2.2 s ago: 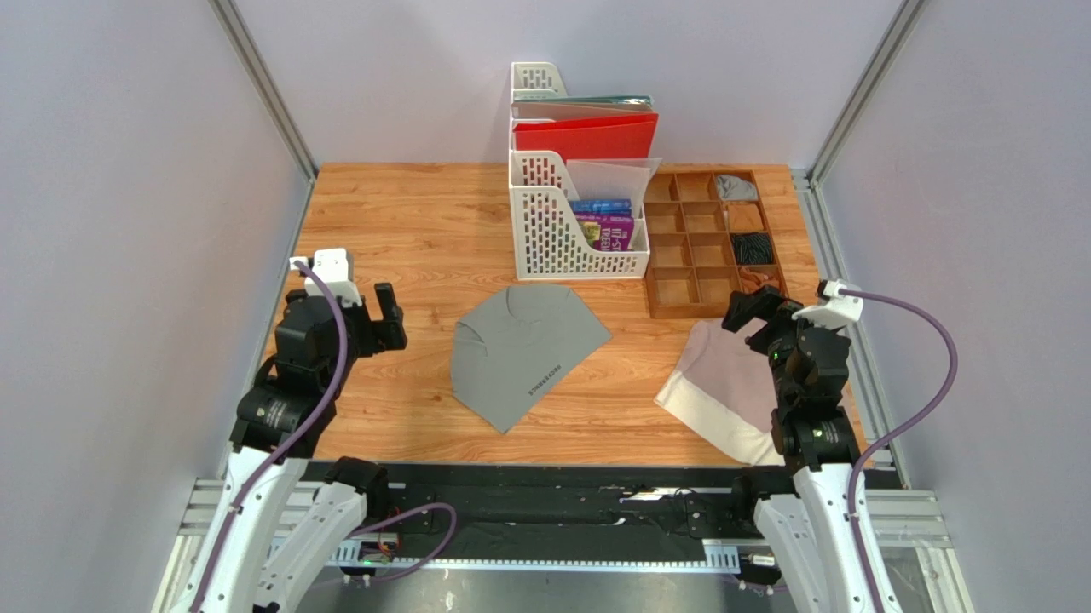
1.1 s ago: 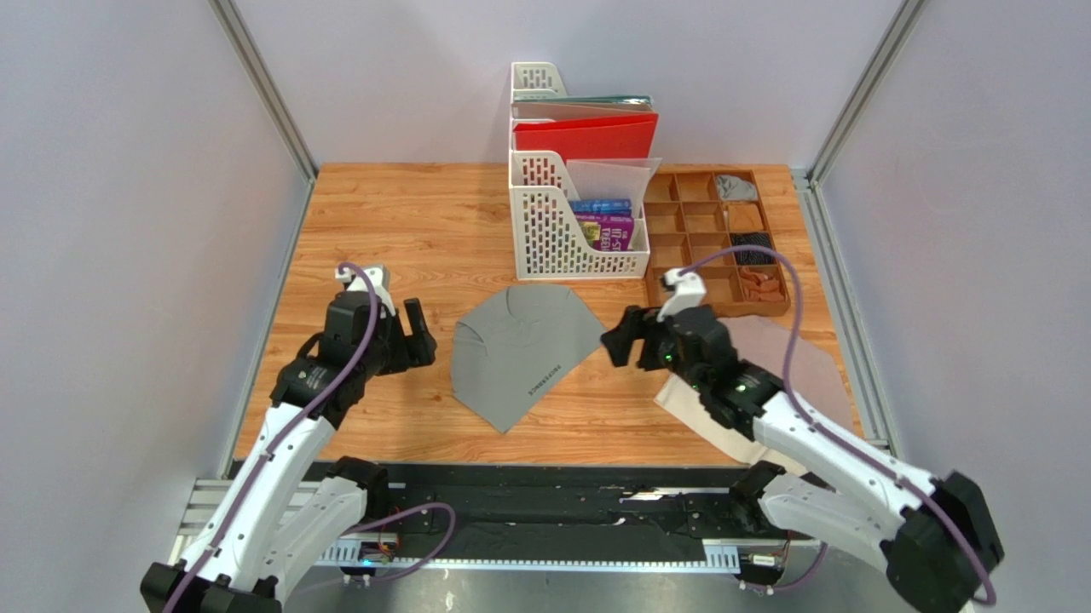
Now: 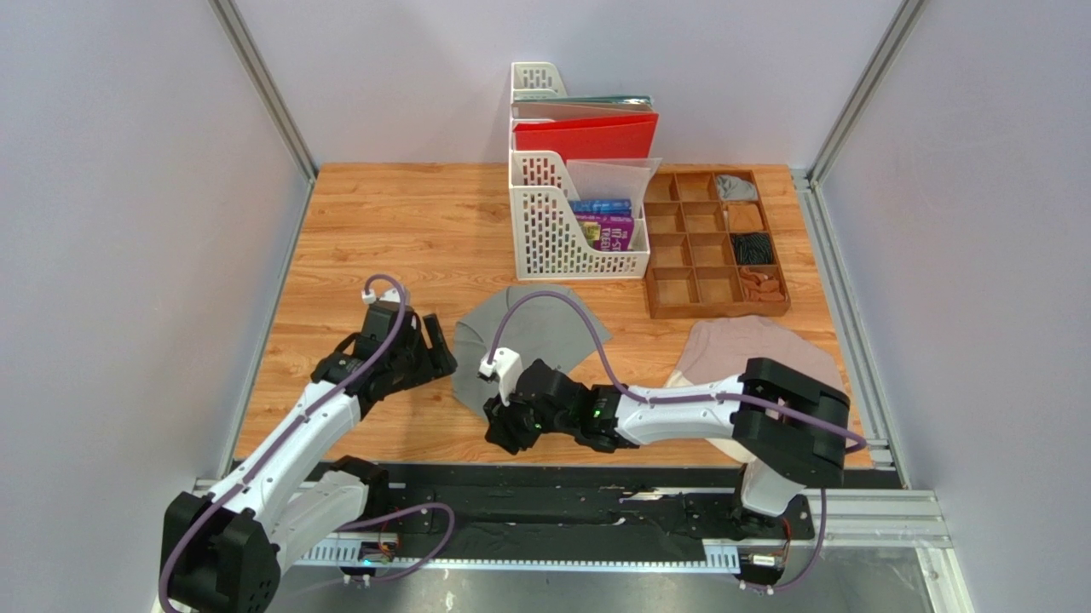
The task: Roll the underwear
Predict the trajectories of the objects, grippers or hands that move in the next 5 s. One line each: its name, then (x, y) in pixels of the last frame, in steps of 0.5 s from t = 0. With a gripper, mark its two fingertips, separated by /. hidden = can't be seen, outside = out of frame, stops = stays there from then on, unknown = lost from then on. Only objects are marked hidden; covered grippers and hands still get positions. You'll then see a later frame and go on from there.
robot's left gripper: (420, 374)/(454, 362) (424, 377)/(456, 365) (423, 378)/(456, 366) (422, 377)/(455, 366) (431, 392)/(458, 382) (438, 396)/(455, 389) (441, 403)/(457, 397) (447, 398)/(450, 397) (446, 397)/(448, 396) stops

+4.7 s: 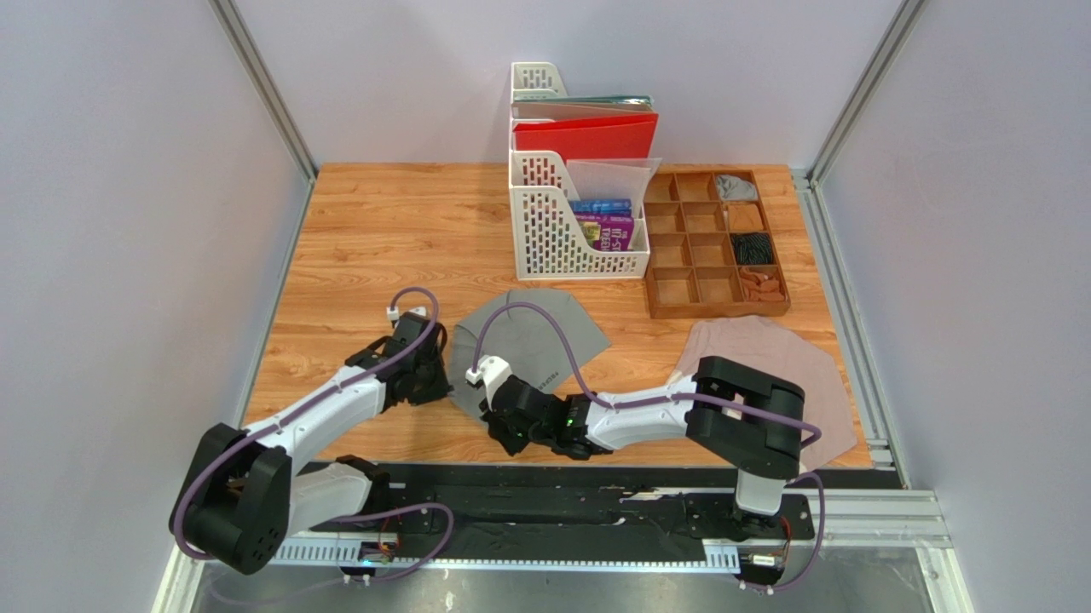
robot's left gripper: (444, 392)/(444, 392) (445, 390)/(451, 388) (448, 395)/(455, 393) (449, 397)/(454, 396) (452, 398)/(452, 398) (455, 389)/(455, 389) (443, 380)/(443, 380) (446, 393)/(456, 390) (442, 399)/(453, 396) (440, 409)/(450, 405) (441, 415)/(450, 412)

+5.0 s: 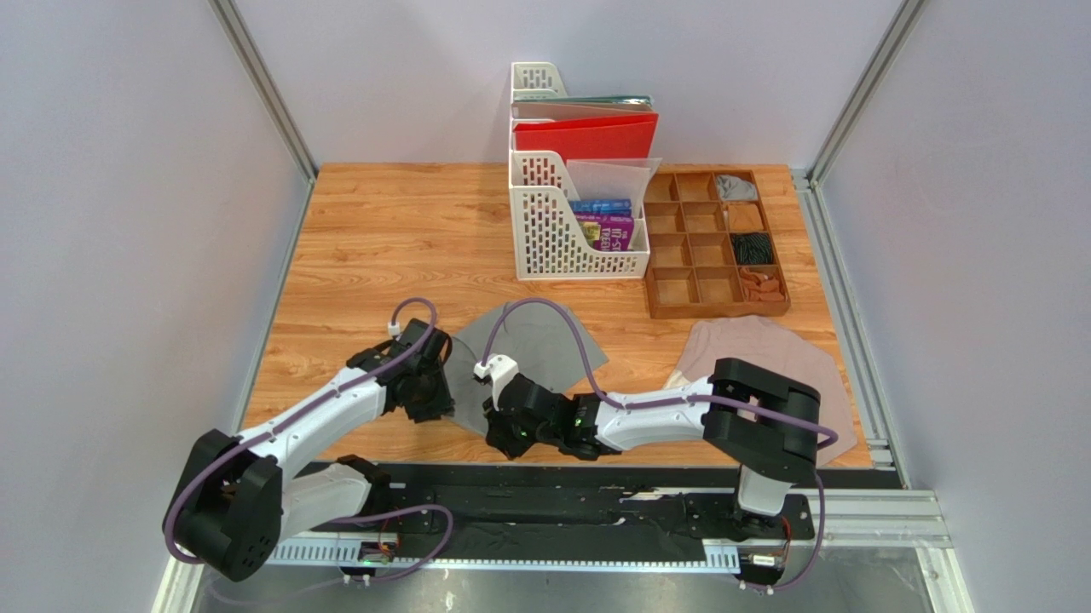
grey underwear: (520, 366) (520, 366) (521, 364) (524, 361) (526, 357) (531, 353) (538, 350) (545, 348) (550, 346) (562, 344) (569, 342)
robot's left gripper: (441, 415)/(450, 412) (446, 416)/(446, 416) (446, 406)/(446, 406) (462, 372)/(462, 372) (455, 368)/(478, 363) (473, 364)/(494, 361) (477, 363)/(498, 360) (478, 364)/(499, 362) (483, 341)/(506, 339) (491, 327)/(515, 327) (517, 319)/(536, 322)
robot's right gripper: (490, 439)/(490, 439) (490, 439)/(490, 439) (490, 441)/(490, 440) (497, 417)/(498, 416) (519, 391)/(519, 391) (533, 379)/(533, 378) (558, 362)/(558, 362) (580, 357)/(581, 357) (590, 349)/(590, 349) (604, 336)/(605, 336) (616, 337)/(616, 337)

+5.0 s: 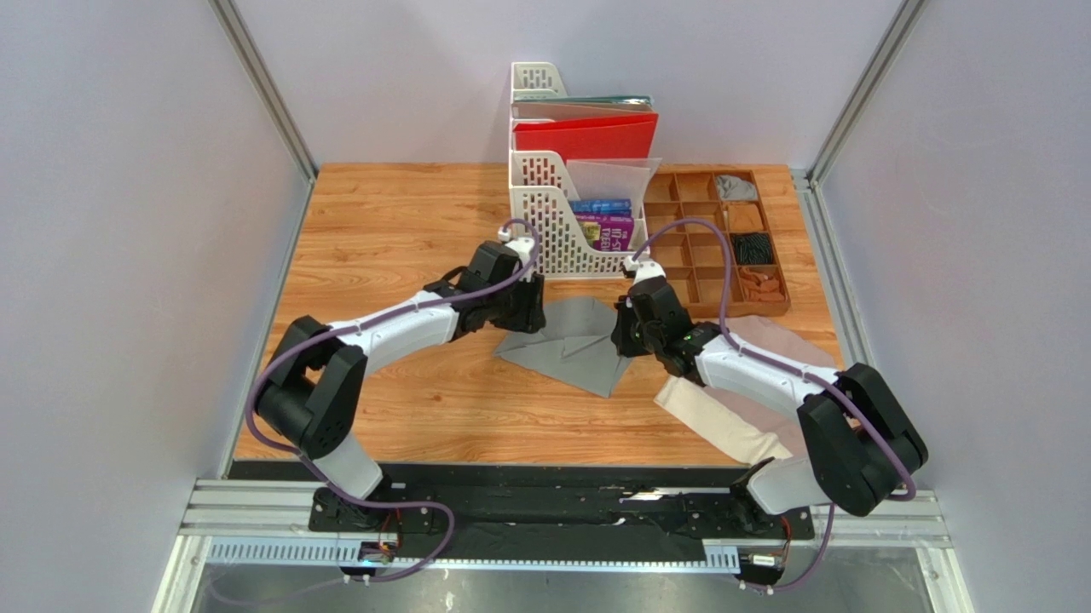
robot's left gripper: (527, 319)/(546, 323) (565, 340)/(581, 349) (563, 347)/(578, 356) (566, 354)/(570, 356) (567, 350)/(567, 350) (581, 324)/(581, 324) (584, 322)/(584, 322) (590, 313)/(590, 313) stops
robot's right gripper: (616, 337)/(616, 337) (617, 340)/(617, 340) (617, 341)/(618, 341) (616, 342)/(617, 342) (617, 342)/(617, 342) (624, 340)/(624, 340) (635, 338)/(635, 338) (639, 332)/(639, 332) (643, 333)/(643, 333) (647, 330)/(647, 330) (644, 328)/(661, 329)

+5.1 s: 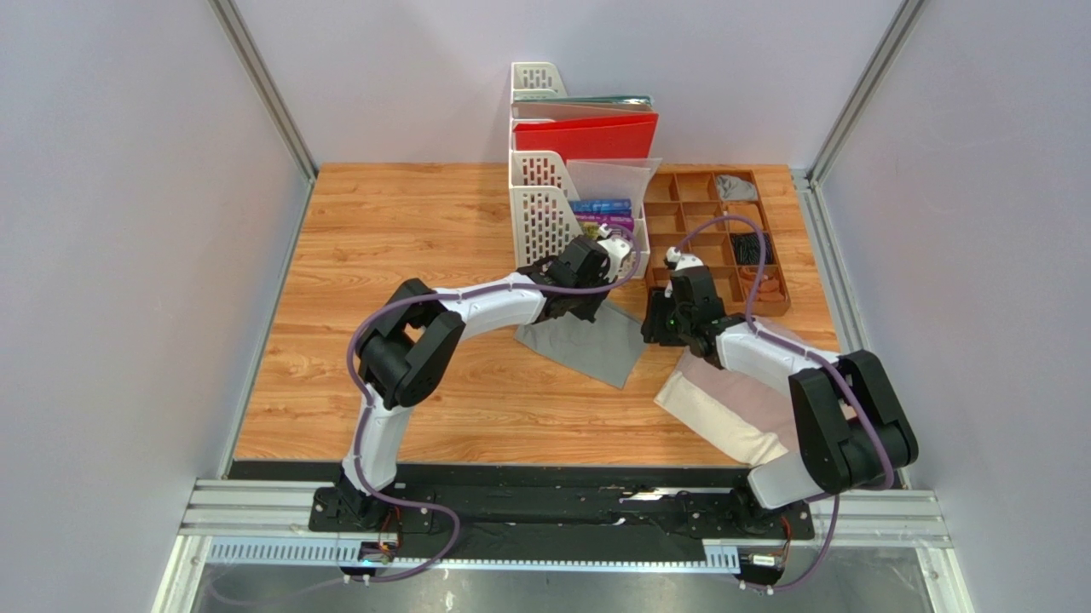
robot's left gripper: (596, 306)/(596, 306) (605, 301)/(605, 301) (608, 308)/(608, 308) (611, 309)/(611, 309) (611, 306)/(611, 306) (611, 304)/(611, 304) (612, 302)/(612, 302) (614, 303)/(614, 303) (603, 292)/(625, 308) (557, 283)/(582, 298) (524, 301)/(548, 309)
robot's right gripper: (643, 330)/(660, 330) (644, 327)/(661, 327) (645, 330)/(660, 332) (642, 326)/(657, 328) (645, 323)/(657, 324) (650, 323)/(653, 323) (653, 321)/(653, 321) (657, 326)/(657, 326) (661, 329)/(662, 329) (654, 322)/(676, 324) (604, 336)/(615, 335)

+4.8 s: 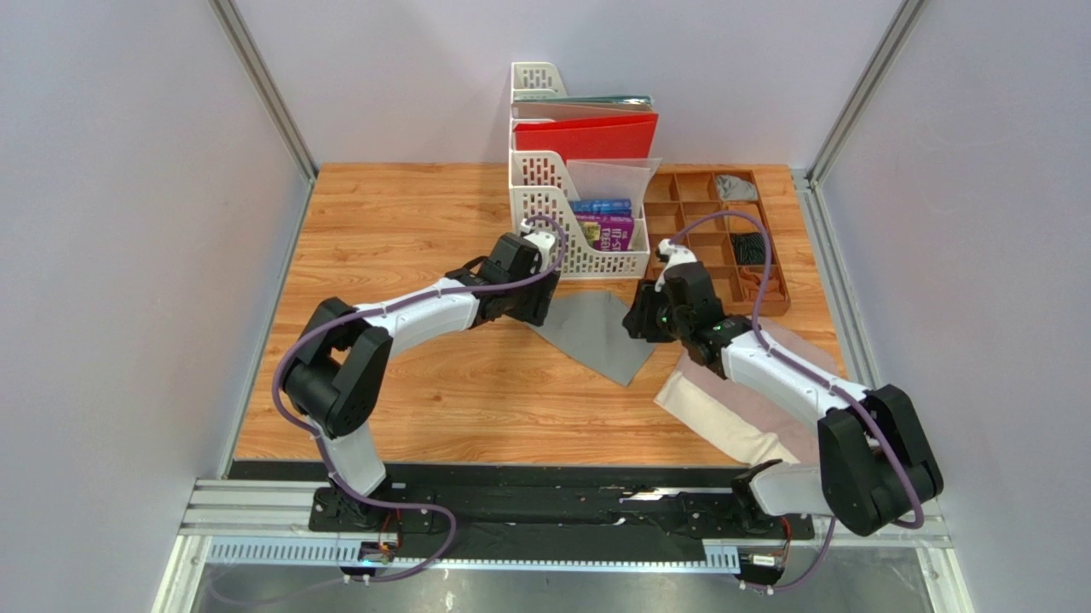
grey underwear: (595, 334) (595, 334) (595, 334) (595, 334) (593, 334) (583, 340) (571, 344) stops
robot's left gripper: (522, 303)/(547, 313) (524, 298)/(546, 305) (525, 313)/(543, 317) (531, 310)/(542, 312) (541, 314)/(541, 314) (524, 334)/(524, 334) (513, 330)/(513, 330) (511, 321)/(511, 321) stops
robot's right gripper: (624, 323)/(639, 323) (593, 357)/(602, 357) (591, 358)/(600, 358) (591, 358)/(600, 358) (587, 360)/(597, 359) (593, 341)/(619, 337) (622, 331)/(648, 328) (616, 330)/(640, 326) (613, 332)/(632, 329) (616, 337)/(628, 335) (626, 341)/(627, 341)

